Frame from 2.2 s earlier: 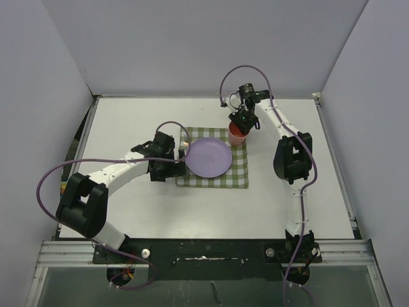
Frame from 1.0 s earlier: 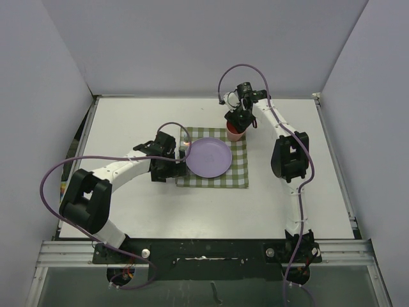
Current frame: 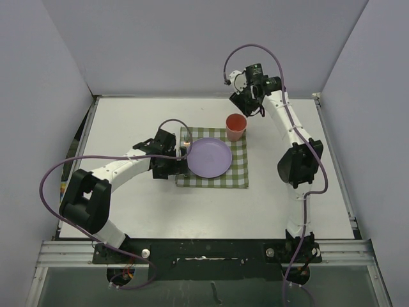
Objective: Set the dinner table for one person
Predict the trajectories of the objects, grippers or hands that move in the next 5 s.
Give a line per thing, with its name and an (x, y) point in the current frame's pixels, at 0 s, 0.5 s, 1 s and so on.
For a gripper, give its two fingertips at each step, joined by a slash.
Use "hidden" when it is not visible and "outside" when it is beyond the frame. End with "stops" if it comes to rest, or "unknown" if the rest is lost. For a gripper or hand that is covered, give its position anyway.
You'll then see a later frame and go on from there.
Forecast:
robot's left gripper: (167, 177)/(188, 174) (183, 172)/(184, 172) (207, 192)/(208, 192) (207, 183)/(208, 183) (207, 182)/(208, 182) (208, 179)/(209, 179) (207, 177)/(210, 178) (156, 159)/(180, 158) (111, 191)/(133, 179) (96, 194)/(116, 179) (104, 186)/(121, 174)
robot's right gripper: (245, 113)/(252, 105) (282, 111)/(284, 110) (292, 119)/(294, 118) (291, 120)/(293, 119) (292, 121)/(293, 119) (292, 121)/(294, 120) (289, 124)/(291, 123) (275, 132)/(280, 128) (246, 137)/(249, 132) (245, 141)/(247, 135) (252, 137)/(255, 132)

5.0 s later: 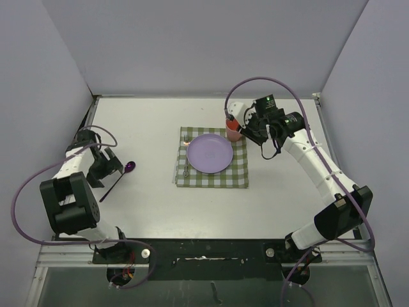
dark purple spoon: (118, 181) (118, 181) (118, 181) (118, 181) (125, 181) (139, 179) (168, 170) (210, 156) (207, 167) (192, 175) (197, 159)
robot's left gripper: (104, 185)/(121, 173) (113, 177)/(131, 170) (115, 181)/(131, 177) (114, 174)/(125, 172) (122, 174)/(123, 174) (136, 168)/(137, 168) (169, 159)/(171, 159) (216, 142)/(217, 142) (206, 157)/(207, 157) (190, 170)/(191, 170) (190, 139)/(191, 139)
robot's right gripper: (252, 137)/(255, 132) (254, 136)/(257, 131) (255, 134)/(258, 129) (257, 138)/(260, 133) (260, 139)/(263, 134) (263, 140)/(266, 135) (269, 138)/(272, 134) (291, 131)/(296, 127) (289, 133)/(293, 130) (288, 142)/(292, 139) (280, 148)/(284, 145)

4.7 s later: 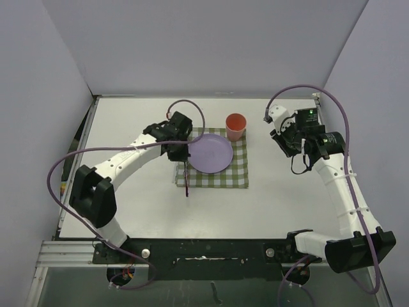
dark purple spoon: (185, 172) (207, 149) (205, 160) (196, 156) (198, 158) stops
robot's left gripper: (184, 160)/(185, 160) (207, 138)/(208, 138) (204, 151)/(205, 151) (196, 149)/(197, 148) (198, 151)/(199, 150) (199, 152)/(200, 152) (199, 152)/(200, 152) (197, 154)/(201, 153) (193, 154)/(201, 152) (191, 148)/(200, 147) (164, 141)/(175, 140)
robot's right gripper: (281, 147)/(285, 144) (280, 148)/(284, 145) (282, 147)/(286, 143) (284, 147)/(287, 144) (284, 146)/(288, 143) (285, 146)/(289, 143) (285, 146)/(289, 143) (285, 146)/(289, 143) (285, 146)/(288, 143) (284, 146)/(288, 143) (243, 154)/(246, 148)

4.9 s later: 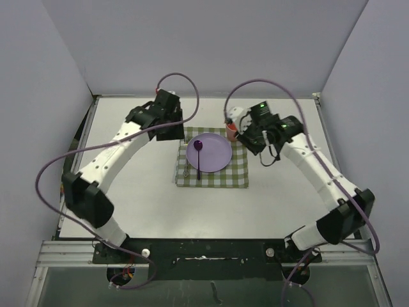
dark purple spoon: (198, 159) (198, 159) (198, 159) (198, 159) (198, 159) (198, 159) (198, 159) (200, 159) (201, 159) (213, 148) (227, 144)
robot's left gripper: (170, 138)/(181, 138) (135, 172)/(146, 170) (140, 168)/(151, 165) (142, 171)/(154, 168) (145, 173)/(156, 169) (146, 174)/(157, 171) (147, 175)/(158, 171) (147, 176)/(158, 172) (148, 177)/(159, 173) (152, 175)/(162, 171) (157, 172)/(167, 168)
robot's right gripper: (248, 149)/(252, 144) (216, 150)/(222, 143) (182, 167)/(190, 163) (199, 155)/(207, 152) (194, 152)/(202, 148) (196, 157)/(204, 154) (196, 157)/(204, 154) (196, 159)/(202, 156) (198, 158)/(200, 157) (205, 152)/(206, 151) (232, 145)/(234, 144)

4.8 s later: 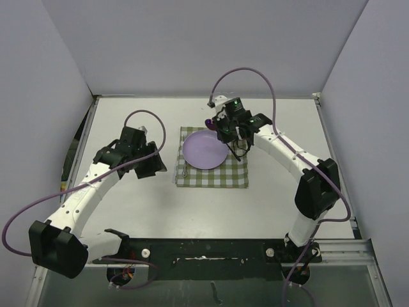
dark purple spoon: (222, 139) (236, 152) (249, 164) (259, 170) (252, 171) (241, 169) (238, 162) (240, 160) (238, 162) stops
robot's left gripper: (155, 173)/(165, 169) (161, 174)/(171, 170) (163, 173)/(173, 169) (161, 180)/(171, 176) (167, 188)/(177, 184) (169, 192)/(180, 188) stops
robot's right gripper: (219, 138)/(221, 137) (232, 165)/(234, 164) (249, 161)/(251, 161) (261, 157)/(263, 157) (240, 166)/(242, 166) (237, 166)/(239, 166) (233, 160)/(235, 160) (238, 157)/(240, 157) (236, 159)/(238, 159) (231, 158)/(239, 158) (235, 150)/(239, 150)

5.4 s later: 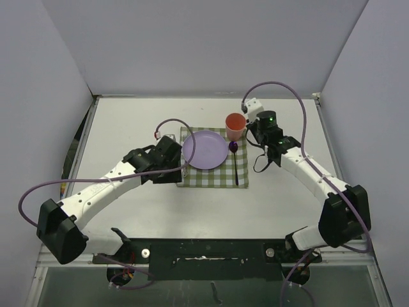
robot's left gripper: (167, 180)/(179, 179) (173, 170)/(184, 172) (162, 153)/(172, 153) (173, 132)/(182, 131) (175, 129)/(184, 127) (180, 130)/(188, 130) (178, 143)/(187, 143) (172, 142)/(181, 142) (187, 154)/(195, 154) (175, 121)/(181, 119) (179, 140)/(186, 140)
robot's right gripper: (260, 130)/(264, 128) (285, 142)/(288, 141) (295, 140)/(297, 139) (290, 141)/(292, 140) (288, 141)/(290, 140) (292, 140)/(294, 139) (268, 139)/(270, 138) (264, 143)/(265, 142) (264, 147)/(265, 146) (270, 148)/(271, 147) (273, 147)/(274, 147)

